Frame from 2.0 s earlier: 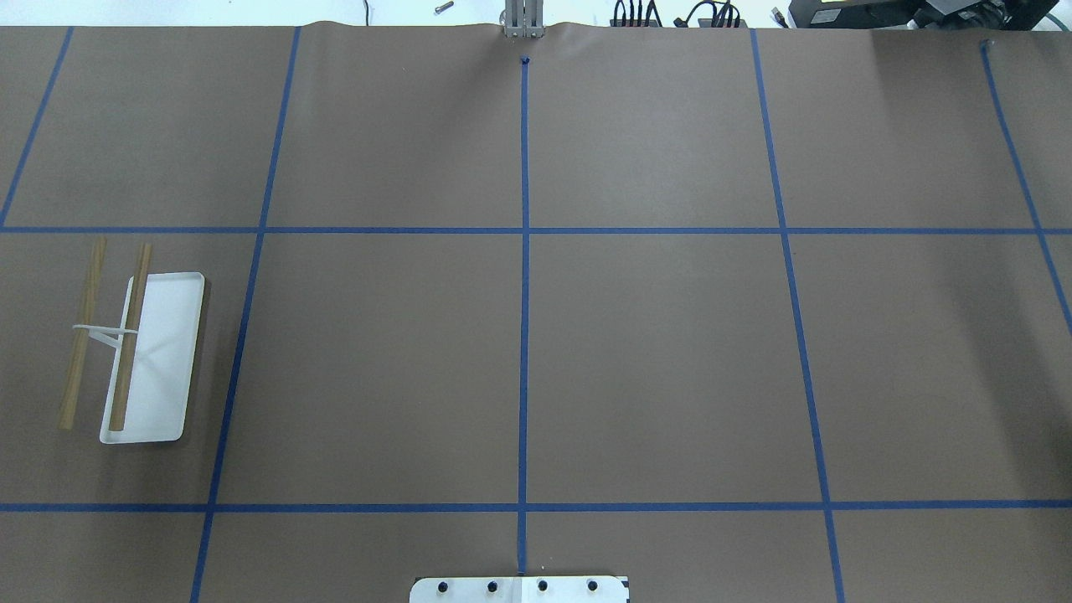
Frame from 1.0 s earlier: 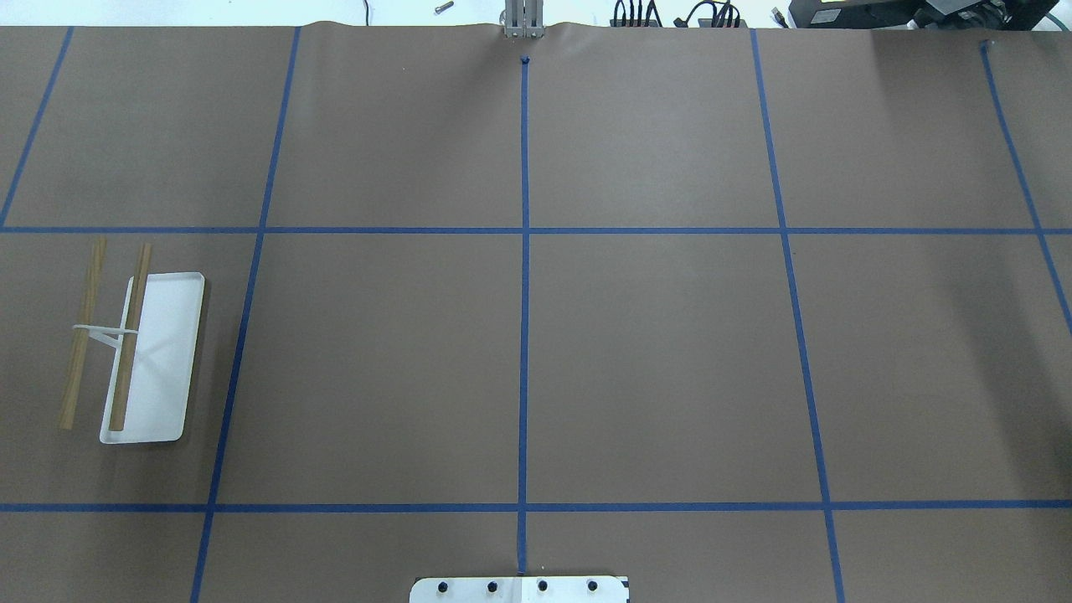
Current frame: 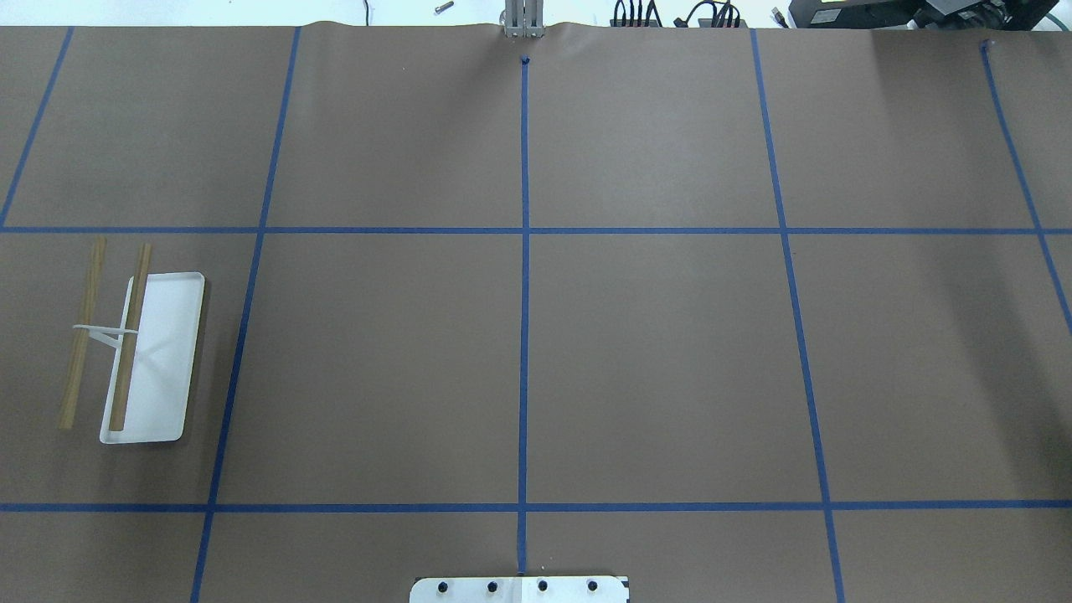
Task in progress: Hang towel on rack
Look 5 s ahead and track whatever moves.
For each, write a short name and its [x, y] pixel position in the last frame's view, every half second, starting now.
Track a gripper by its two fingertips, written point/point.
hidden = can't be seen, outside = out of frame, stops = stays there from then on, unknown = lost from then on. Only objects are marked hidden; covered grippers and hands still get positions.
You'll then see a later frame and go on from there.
blue towel: hidden hidden hidden hidden hidden hidden hidden hidden hidden [1052, 181] [930, 168]
robot's right gripper: outside outside outside outside outside outside outside outside outside outside [930, 117]/[932, 117]

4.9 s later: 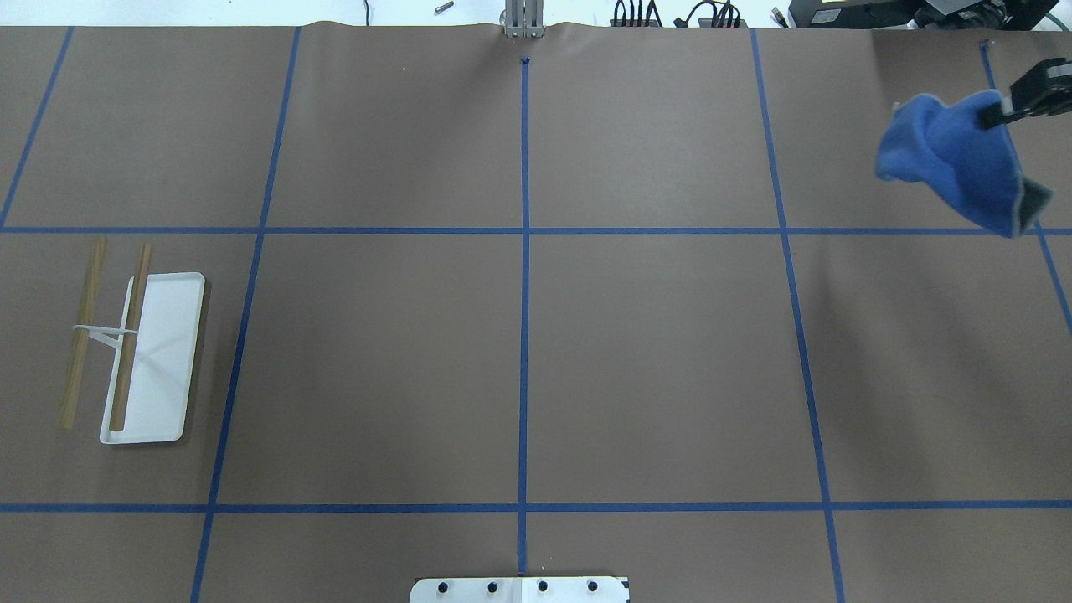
blue towel: [963, 161] [797, 195] [659, 233] [616, 268] [600, 286] [600, 286] [601, 286] [596, 278] [488, 202] [365, 215] [228, 274]
robot's left gripper: outside [148, 111]/[212, 82] [362, 167]/[426, 133] [478, 185]/[541, 149] [524, 199]/[587, 163] [536, 224]/[595, 192] [562, 220]/[580, 211] [566, 203]/[567, 202] [507, 147]/[508, 147] [349, 129]/[350, 129] [196, 188]/[196, 187]
robot's right gripper: [971, 120]/[973, 120] [773, 145]/[775, 145] [655, 205]/[657, 204] [610, 246]/[613, 245] [595, 267]/[597, 265] [595, 267]/[598, 266] [598, 267]/[601, 265] [602, 269]/[611, 263] [685, 278]/[744, 247] [837, 238]/[906, 204] [912, 213]/[983, 194]

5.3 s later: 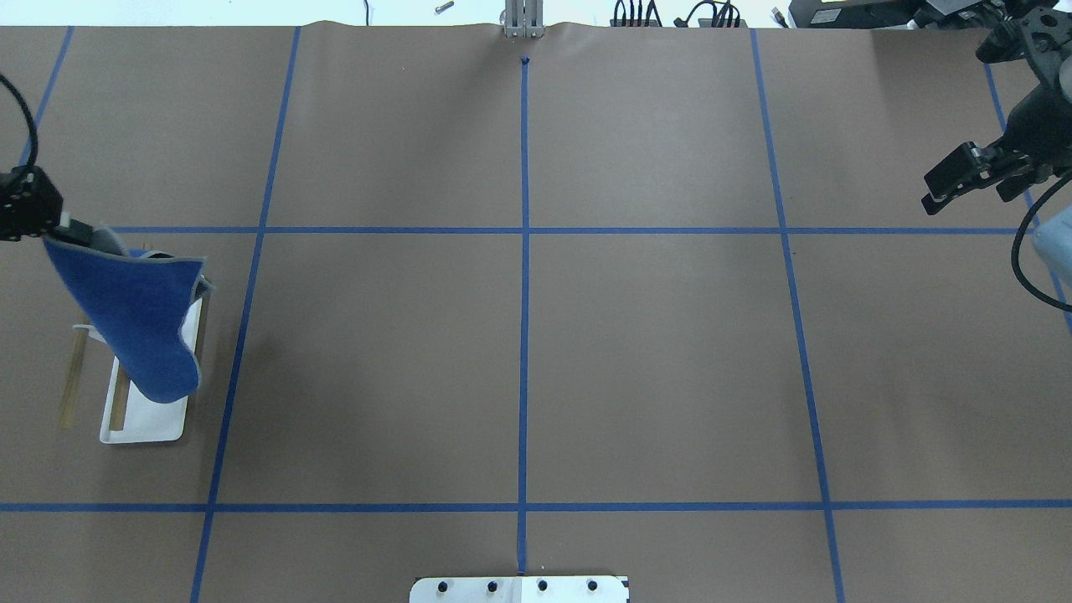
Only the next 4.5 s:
blue towel: [137, 313] [110, 320] [109, 320] [113, 322] [129, 325] stops
robot's left gripper: [91, 238]/[91, 238] [0, 278]/[1, 278] outside outside outside outside outside outside stops
robot's right gripper: [924, 208]/[993, 195] [921, 205]/[990, 193] [919, 203]/[987, 190] [920, 204]/[988, 192] [947, 202]/[1017, 192] [1070, 193]/outside outside outside outside outside

